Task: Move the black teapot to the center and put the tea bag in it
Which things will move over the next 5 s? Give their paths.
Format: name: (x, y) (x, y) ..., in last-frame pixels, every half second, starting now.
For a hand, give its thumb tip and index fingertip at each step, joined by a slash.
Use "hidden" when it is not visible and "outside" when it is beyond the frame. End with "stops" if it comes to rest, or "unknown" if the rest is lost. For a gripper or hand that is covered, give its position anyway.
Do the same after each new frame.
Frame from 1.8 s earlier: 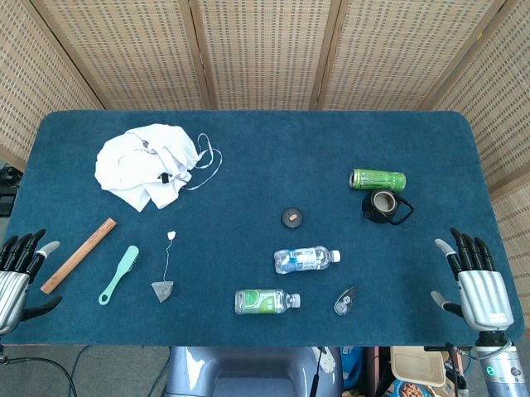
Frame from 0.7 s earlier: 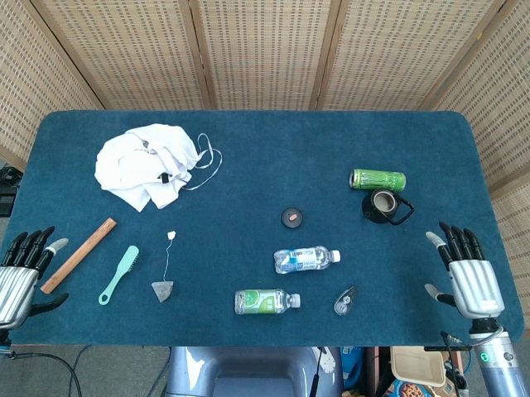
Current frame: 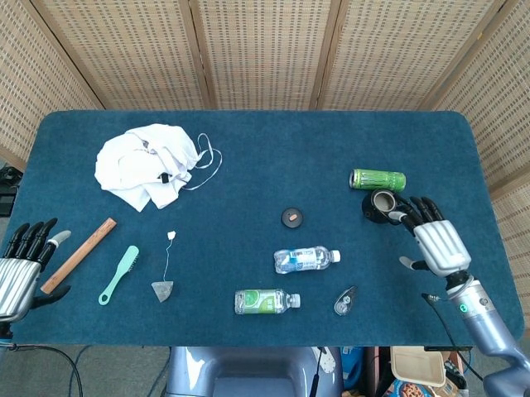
black teapot: (384, 207) (384, 207) (384, 207) (384, 207) (384, 207) (384, 207) (383, 209) (382, 216) (380, 226) (374, 235) (362, 240)
right robot hand: (400, 258)/(389, 214) (398, 248)/(390, 208) (401, 245)/(392, 207) (406, 245)/(396, 209) (408, 245)/(397, 211) (407, 247)/(395, 213) (402, 248)/(391, 218) (394, 247)/(387, 222) (389, 244)/(385, 224) (386, 241)/(382, 226) (375, 242)/(371, 228)

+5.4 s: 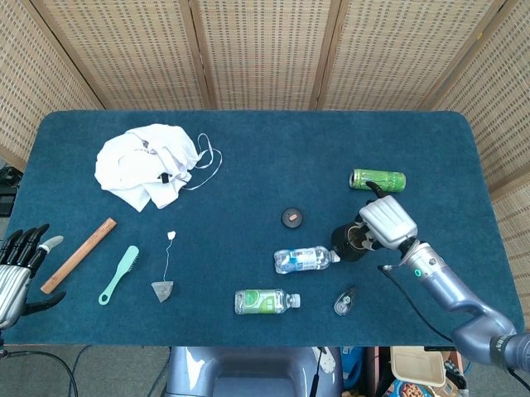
black teapot: (351, 241) (335, 241) (308, 238) (288, 239) (268, 246) (255, 254) (252, 261) (252, 264) stops
left robot hand: (65, 293)/(63, 238) (64, 294)/(61, 239) (59, 295)/(55, 241) (56, 298)/(51, 242) (54, 299)/(49, 245) (52, 301)/(47, 246) (51, 302)/(45, 248) (51, 302)/(45, 248) (52, 302)/(46, 248) stops
right robot hand: (364, 243)/(358, 229) (345, 241)/(339, 228) (315, 236)/(306, 224) (294, 236)/(285, 226) (277, 241)/(267, 231) (261, 251)/(251, 239) (251, 261)/(242, 248) (251, 265)/(241, 252) (251, 269)/(241, 256) stops

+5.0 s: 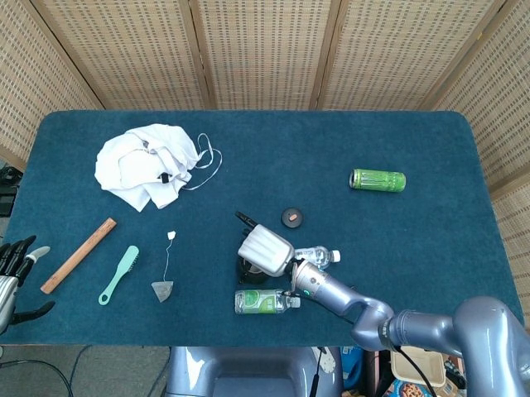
left robot hand: (55, 303)/(50, 249) (55, 303)/(51, 249) (58, 302)/(53, 248) (58, 302)/(54, 248) (59, 302)/(55, 248) (62, 299)/(59, 245) (70, 293)/(72, 239) (91, 284)/(105, 231) (120, 275)/(147, 232) (142, 261)/(172, 224) (154, 247)/(180, 214)
right robot hand: (253, 270)/(242, 257) (254, 274)/(243, 259) (255, 272)/(238, 251) (257, 269)/(235, 245) (263, 263)/(237, 237) (289, 245)/(266, 218) (339, 230)/(328, 201) (382, 239)/(377, 209) (401, 247)/(399, 216) (409, 251)/(408, 219) (411, 252)/(411, 220)

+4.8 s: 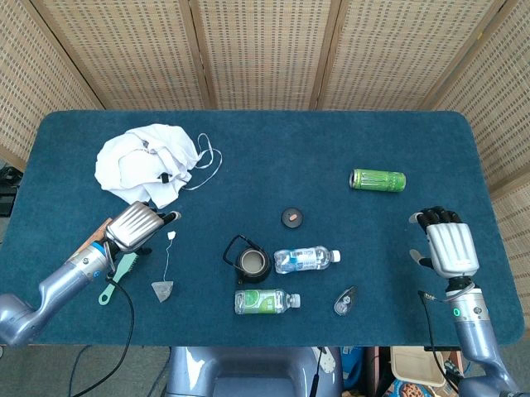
tea bag with string and tag: (164, 284) (164, 284) (164, 284) (164, 284) (164, 284) (164, 284) (164, 283) (165, 283) (165, 282) (168, 276) (176, 266)
left robot hand: (152, 251)/(180, 215) (157, 242)/(181, 213) (163, 241)/(177, 221) (167, 241)/(176, 225) (170, 241)/(177, 227) (171, 239)/(176, 230) (173, 236)/(176, 231) (175, 235)/(177, 230) (176, 233)/(178, 229) (179, 229)/(180, 225) (183, 227)/(185, 224)
right robot hand: (411, 251)/(410, 220) (412, 252)/(412, 221) (415, 253)/(415, 222) (417, 254)/(418, 223) (421, 256)/(422, 225) (424, 257)/(425, 226) stops

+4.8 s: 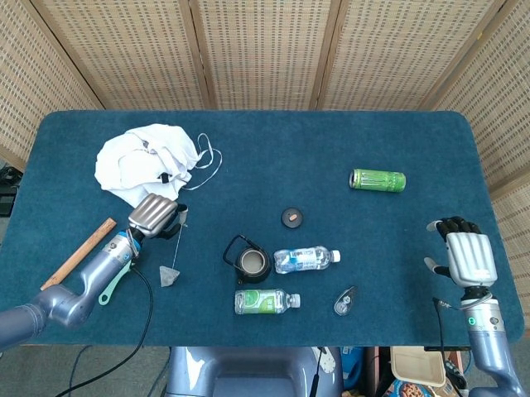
tea bag with string and tag: (171, 270) (183, 259) (216, 237) (229, 234) (230, 252) (240, 262) (246, 258) (247, 261) (248, 263) stops
left robot hand: (181, 226)/(182, 222) (187, 228)/(190, 226) (197, 234)/(200, 232) (210, 232)/(213, 230) (225, 237)/(228, 236) (235, 246)/(238, 245) (236, 252)/(239, 251) (225, 261)/(228, 259) (217, 271)/(225, 265) (213, 282)/(231, 269) (211, 288)/(237, 272)
right robot hand: (425, 259)/(427, 228) (422, 259)/(425, 228) (422, 260)/(425, 229) (425, 261)/(428, 230) (429, 262)/(432, 232) (432, 264)/(436, 233) stops

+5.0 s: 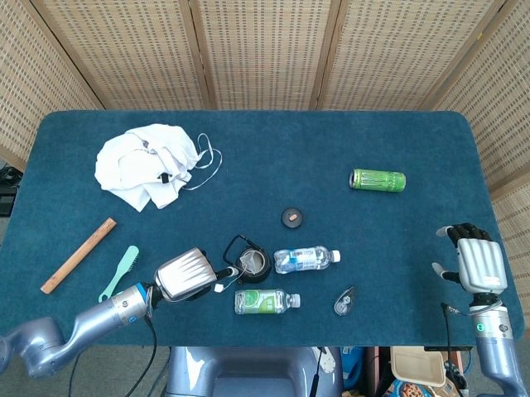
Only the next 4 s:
left robot hand: (211, 288)/(237, 272) (214, 283)/(240, 269) (218, 280)/(243, 267) (224, 278)/(248, 263) (231, 276)/(253, 262) (231, 278)/(254, 265) (222, 269)/(249, 250) (179, 256)/(210, 219) (111, 266)/(131, 210)

